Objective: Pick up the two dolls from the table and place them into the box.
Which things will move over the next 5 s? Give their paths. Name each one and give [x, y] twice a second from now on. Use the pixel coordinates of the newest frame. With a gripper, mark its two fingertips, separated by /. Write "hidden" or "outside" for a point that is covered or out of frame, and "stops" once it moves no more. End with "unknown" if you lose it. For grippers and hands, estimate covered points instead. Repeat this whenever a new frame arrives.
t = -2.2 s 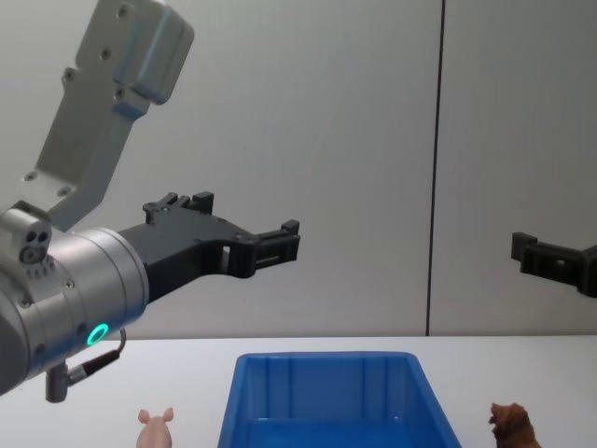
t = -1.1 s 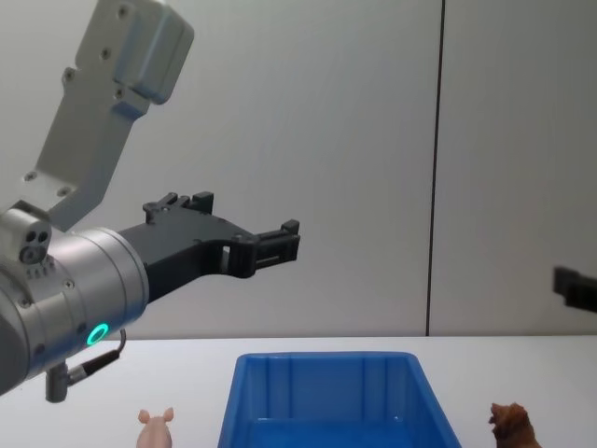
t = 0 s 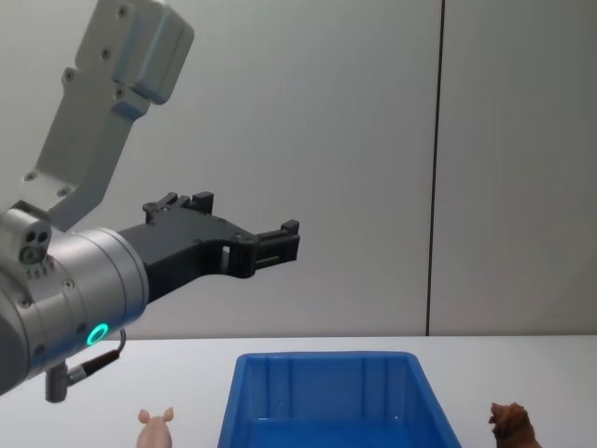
blue toy figure: hidden hidden hidden [593, 418] [563, 362] [478, 334] [415, 341] hidden hidden hidden hidden
right gripper: outside outside outside [581, 432]/[595, 418] [545, 376]/[578, 364] [463, 352]/[497, 340] [377, 373]/[417, 354] [357, 390]/[411, 360] [402, 391]/[466, 359] [469, 408]/[534, 379] outside

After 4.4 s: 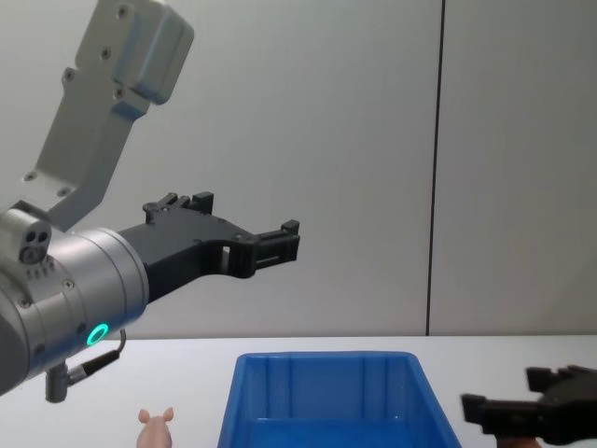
brown toy lion: [518, 439] [518, 439] [518, 439] [517, 435] [510, 402] [473, 334] [402, 351] [361, 427] stops
left gripper: [205, 201]/[292, 230] [205, 201]/[292, 230] [205, 201]/[292, 230] [205, 201]/[292, 230] [205, 201]/[292, 230] [205, 201]/[292, 230] [205, 201]/[292, 230] [205, 201]/[292, 230] [205, 201]/[292, 230] [196, 212]/[283, 242] [159, 261]/[247, 291]
right gripper: [469, 408]/[534, 379] outside outside outside [510, 414]/[539, 404] [471, 342]/[499, 330] [405, 325]/[438, 310] [380, 350]/[431, 330] [426, 356]/[490, 334] [481, 362]/[545, 342] [498, 365]/[562, 346]

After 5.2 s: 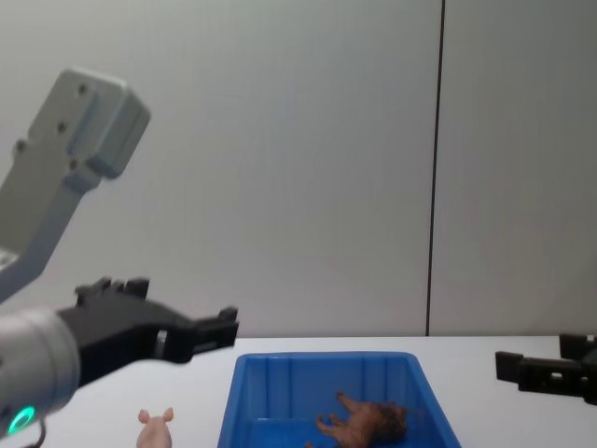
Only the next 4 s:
pink toy pig: [155, 436] [155, 436] [155, 436] [160, 436] [166, 437] [172, 436] [177, 369] [214, 297] [311, 371]
left gripper: [140, 287]/[229, 316] [116, 353]/[205, 381] [108, 397]/[194, 426] [121, 415]/[189, 434] [134, 433]/[183, 442] [146, 446]/[181, 446] [152, 379]/[187, 388] [188, 307]/[224, 321] [233, 274]/[288, 297]

